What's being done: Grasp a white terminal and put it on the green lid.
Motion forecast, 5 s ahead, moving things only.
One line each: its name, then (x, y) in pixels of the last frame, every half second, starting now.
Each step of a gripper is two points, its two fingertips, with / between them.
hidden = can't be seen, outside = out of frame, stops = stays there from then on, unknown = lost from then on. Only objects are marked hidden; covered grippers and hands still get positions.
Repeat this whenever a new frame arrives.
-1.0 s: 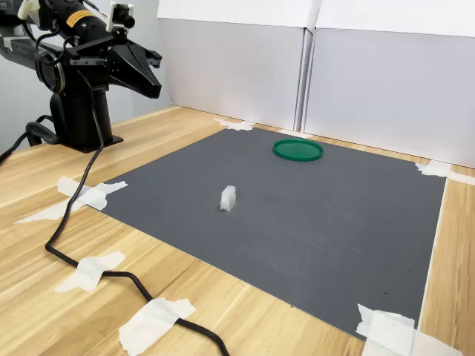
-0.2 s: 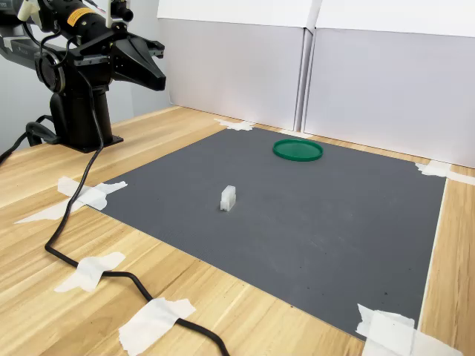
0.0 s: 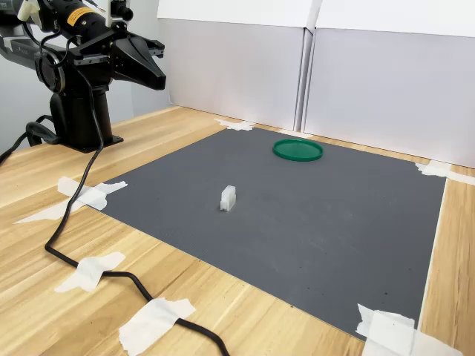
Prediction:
black robot gripper: (161, 85)/(164, 83) (161, 78)/(164, 75) (161, 62)/(165, 60) (171, 65)/(177, 63) (205, 88)/(212, 85) (200, 119)/(220, 107) (196, 166)/(216, 148) (207, 199)/(227, 175) (212, 213)/(231, 186) (210, 206)/(229, 179) (213, 197)/(232, 171)

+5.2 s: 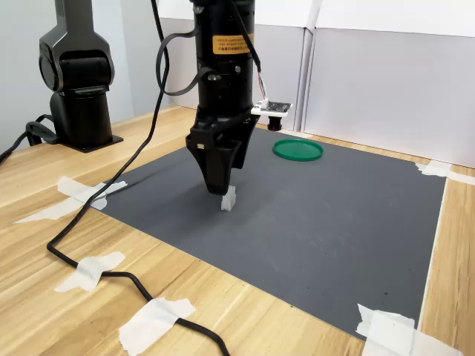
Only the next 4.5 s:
white terminal: (228, 198) (228, 198) (228, 198) hidden hidden hidden hidden hidden (298, 142) (298, 142)
black robot gripper: (217, 194)/(235, 168) (218, 207)/(235, 179) (220, 214)/(234, 189) (231, 203)/(238, 187) (263, 160)/(267, 149) (288, 152)/(283, 143) (288, 130)/(281, 121) (253, 84)/(252, 78) (217, 39)/(222, 34) (169, 79)/(172, 76)

